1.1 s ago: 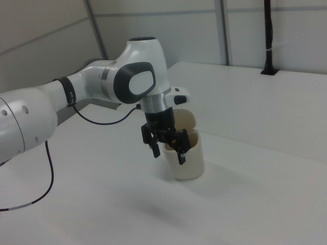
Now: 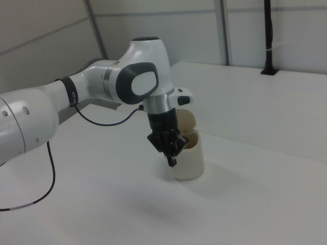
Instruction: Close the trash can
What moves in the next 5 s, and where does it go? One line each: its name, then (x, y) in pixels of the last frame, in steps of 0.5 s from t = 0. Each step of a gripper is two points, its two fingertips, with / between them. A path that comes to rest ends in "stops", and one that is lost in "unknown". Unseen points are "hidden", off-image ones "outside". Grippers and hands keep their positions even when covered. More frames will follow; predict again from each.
cream trash can lid: (179, 120) (179, 120) (180, 123) (180, 129) (180, 134) (180, 137) (181, 138) stops
gripper: (174, 166)/(174, 166) (167, 148)/(167, 148) (179, 99)/(179, 99) (175, 102)/(175, 102) (180, 121)/(180, 121) (181, 147)/(181, 147) (181, 148)/(181, 148) (181, 141)/(177, 139) (181, 154)/(166, 150) (184, 155)/(162, 151) (183, 156)/(162, 152)

